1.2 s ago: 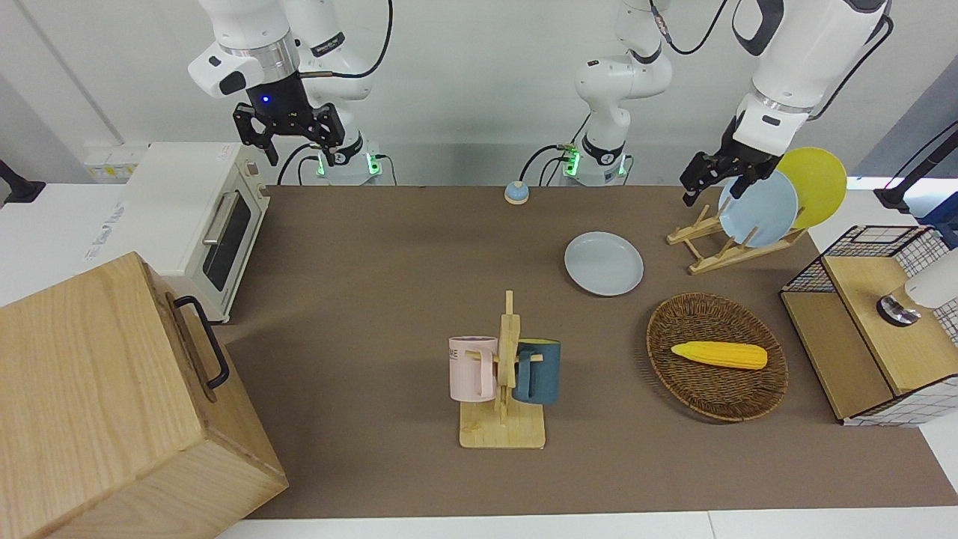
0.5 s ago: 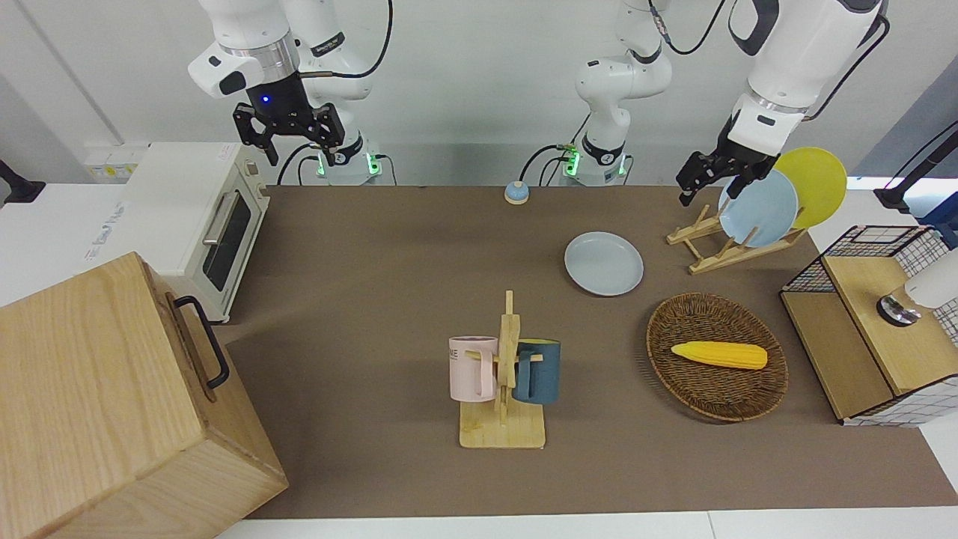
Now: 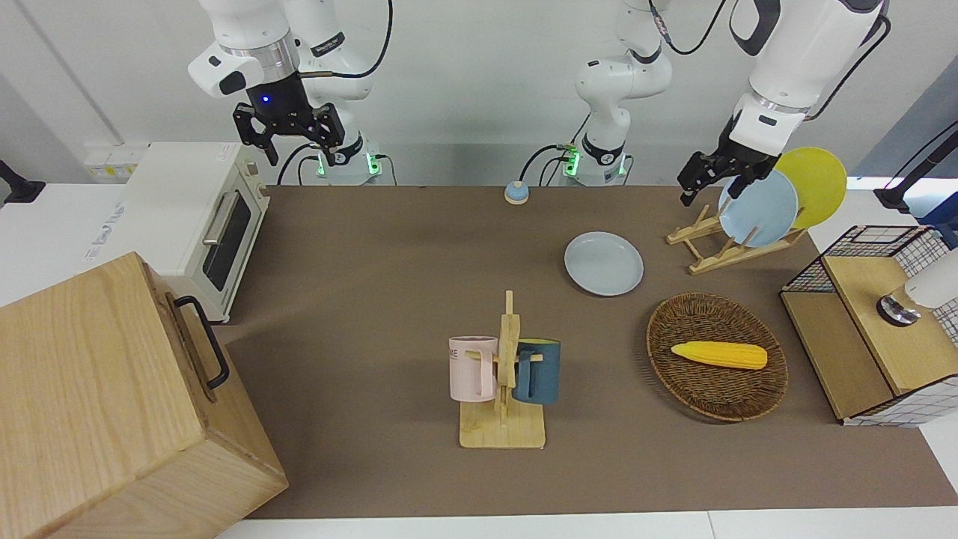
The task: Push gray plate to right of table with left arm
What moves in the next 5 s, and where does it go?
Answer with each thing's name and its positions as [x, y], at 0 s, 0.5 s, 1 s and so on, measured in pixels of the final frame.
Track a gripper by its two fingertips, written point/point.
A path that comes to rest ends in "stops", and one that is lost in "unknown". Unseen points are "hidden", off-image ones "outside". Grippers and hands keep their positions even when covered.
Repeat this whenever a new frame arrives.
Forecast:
gray plate: [603, 264] [603, 264] [603, 264] [603, 264] [603, 264] [603, 264] [603, 264] [600, 264] [596, 264] [592, 264] [548, 264]
robot's left gripper: [685, 203]/[729, 196] [685, 206]/[728, 199] [663, 233]/[703, 228] [656, 243]/[694, 239] [643, 258]/[678, 255] [634, 259]/[667, 256] [629, 258]/[657, 256] [631, 259]/[645, 258] [636, 258]/[637, 258] [626, 259]/[627, 258] [582, 257]/[583, 257]

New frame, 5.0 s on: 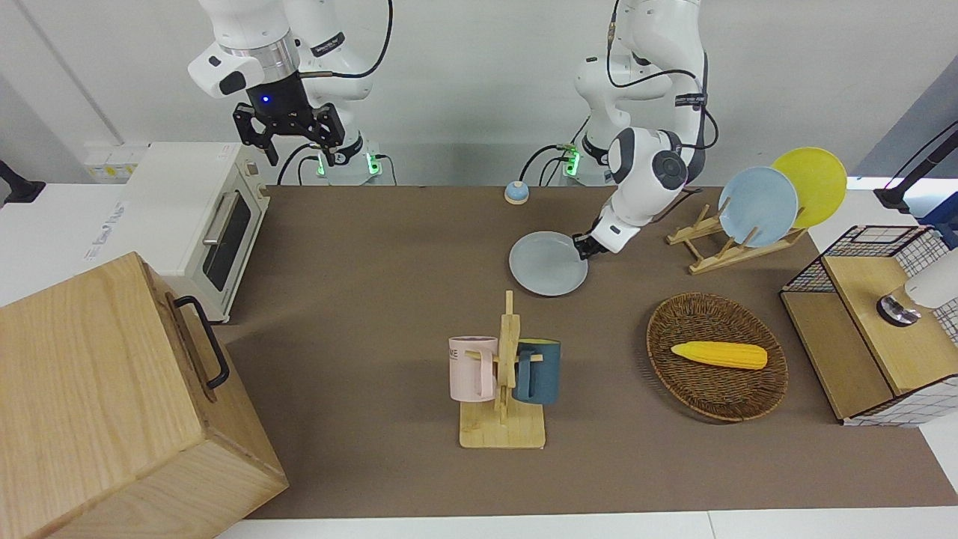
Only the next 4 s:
gray plate: [548, 264] [497, 261] [457, 262] [435, 263] [416, 262] stops
robot's left gripper: [582, 257]/[583, 257] [530, 252]/[531, 252] [493, 255]/[494, 255] [472, 257]/[473, 257] [449, 254]/[452, 254] [436, 252]/[464, 253] [446, 254]/[479, 253] [517, 236]/[554, 236] [597, 232]/[636, 233]

